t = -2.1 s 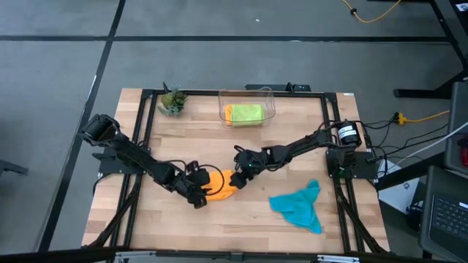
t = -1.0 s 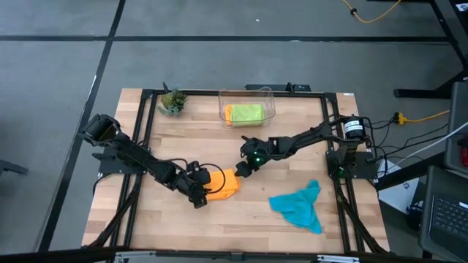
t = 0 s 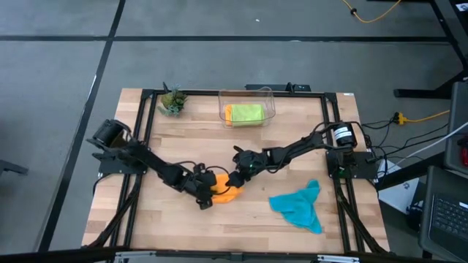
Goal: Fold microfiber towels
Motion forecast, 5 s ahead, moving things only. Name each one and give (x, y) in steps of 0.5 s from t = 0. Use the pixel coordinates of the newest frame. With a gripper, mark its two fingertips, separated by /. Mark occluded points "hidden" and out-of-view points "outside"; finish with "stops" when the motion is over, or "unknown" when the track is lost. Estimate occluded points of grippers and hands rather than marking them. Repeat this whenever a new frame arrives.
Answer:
orange microfiber towel: (224, 188) (228, 188) (227, 187) (228, 190) (223, 191) (223, 156) (233, 108) (241, 102) (242, 107) (245, 107) (247, 106)
robot's left gripper: (212, 183)/(214, 191) (218, 181)/(220, 189) (218, 184)/(218, 193) (217, 185)/(218, 194) (212, 181)/(213, 190) (201, 162)/(203, 171) (202, 162)/(204, 171) (204, 161)/(206, 169) (205, 156)/(208, 164) stops
robot's right gripper: (227, 187)/(234, 183) (229, 194)/(235, 189) (230, 195)/(235, 190) (232, 196)/(235, 192) (233, 194)/(234, 193) (226, 163)/(227, 162) (236, 113)/(237, 112) (244, 103)/(244, 102) (247, 107)/(247, 107) (252, 109)/(256, 107) (256, 101)/(261, 97)

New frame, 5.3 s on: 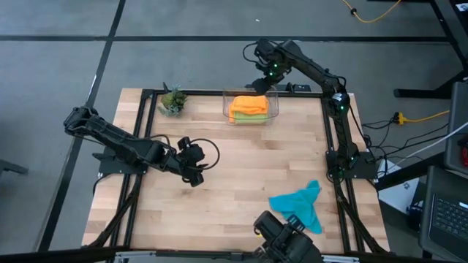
teal microfiber towel: (299, 207) (299, 207) (299, 207) (298, 210) (296, 213) (295, 216) (292, 218) (272, 213) (245, 192) (235, 190) (235, 190)
robot's right gripper: (264, 91)/(271, 86) (265, 102)/(271, 97) (270, 120)/(273, 112) (289, 152)/(295, 145) (305, 191)/(310, 184) (304, 208)/(306, 202) (305, 212)/(308, 205) (276, 204)/(279, 198) (245, 180)/(249, 175) (226, 187)/(225, 178) (233, 195)/(233, 187)

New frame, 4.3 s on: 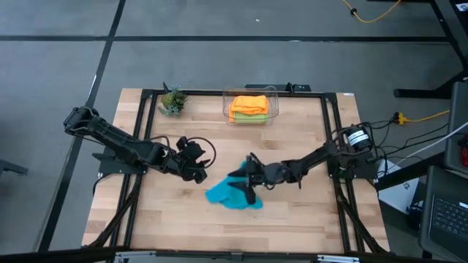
teal microfiber towel: (235, 190) (235, 190) (235, 189) (222, 182) (214, 199) (217, 195) (227, 184) (235, 175) (233, 180) (230, 186) (230, 178)
robot's left gripper: (206, 152)/(210, 160) (207, 153)/(211, 161) (207, 153)/(211, 161) (207, 154)/(212, 161) (207, 155)/(211, 162) (208, 155)/(212, 162) (207, 162)/(211, 169) (199, 165)/(204, 171) (200, 163)/(205, 168) (202, 165)/(207, 171) (204, 165)/(208, 172)
robot's right gripper: (228, 183)/(228, 175) (230, 195)/(229, 186) (238, 201)/(238, 193) (220, 197)/(221, 189) (217, 196)/(218, 188) (212, 201)/(212, 193) (224, 189)/(227, 181) (238, 179)/(242, 172) (237, 185)/(239, 177) (231, 193)/(232, 185) (230, 181)/(232, 173)

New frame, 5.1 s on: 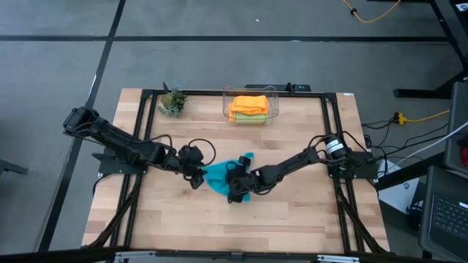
teal microfiber towel: (230, 176) (230, 176) (229, 177) (228, 177) (228, 178) (227, 179) (227, 182) (228, 185) stops
robot's left gripper: (204, 165)/(208, 172) (201, 163)/(207, 169) (200, 167)/(208, 172) (199, 174)/(206, 177) (200, 173)/(206, 176) (203, 174)/(203, 174) (210, 183)/(210, 183) (214, 191)/(214, 191) (208, 200)/(208, 200) stops
robot's right gripper: (229, 180)/(232, 172) (229, 181)/(231, 173) (229, 183)/(231, 175) (229, 183)/(230, 175) (227, 184)/(229, 176) (227, 184)/(229, 175) (232, 178)/(233, 169) (230, 194)/(227, 185) (219, 188)/(216, 179) (222, 170)/(220, 162) (223, 172)/(222, 166)

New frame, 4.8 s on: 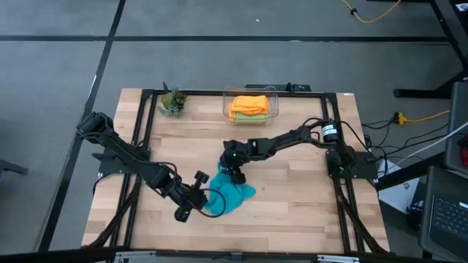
teal microfiber towel: (228, 191) (229, 180) (231, 170) (231, 171) (231, 181) (232, 190) (232, 184) (234, 169) (234, 163) stops
robot's left gripper: (207, 201)/(207, 201) (209, 197)/(209, 197) (203, 172)/(203, 172) (194, 156)/(194, 156) (196, 161)/(196, 161) (203, 183)/(203, 183) (203, 166)/(203, 166) (203, 150)/(204, 152) (209, 170)/(211, 176) (217, 193)/(220, 202) (215, 197)/(218, 209)
robot's right gripper: (223, 173)/(221, 165) (227, 162)/(227, 162) (234, 160)/(234, 160) (249, 140)/(249, 140) (250, 162)/(250, 162) (256, 179)/(256, 179) (253, 155)/(253, 155) (254, 148)/(257, 143) (258, 172)/(260, 165) (265, 185)/(264, 177) (268, 183)/(267, 175)

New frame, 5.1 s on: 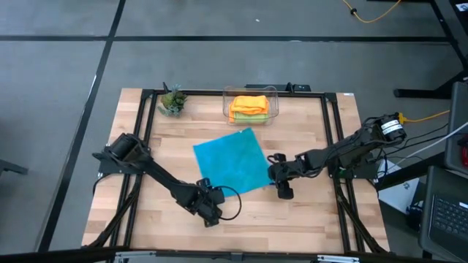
teal microfiber towel: (234, 163) (234, 163) (234, 163) (234, 164) (233, 165) (232, 170) (230, 175) (228, 173) stops
robot's left gripper: (215, 196)/(218, 208) (216, 194)/(219, 205) (216, 194)/(219, 205) (217, 193)/(218, 197) (218, 198)/(218, 198) (219, 209)/(219, 209) (210, 202)/(210, 203) (204, 185)/(204, 185) (202, 179)/(202, 180) (203, 175)/(204, 180) (204, 176)/(205, 182)
robot's right gripper: (270, 185)/(269, 177) (272, 186)/(271, 178) (273, 188)/(271, 177) (272, 185)/(272, 179) (272, 183)/(272, 183) (271, 187)/(271, 187) (265, 176)/(265, 176) (256, 162)/(256, 162) (254, 157)/(254, 157) (252, 153)/(252, 153) (250, 149)/(251, 146)

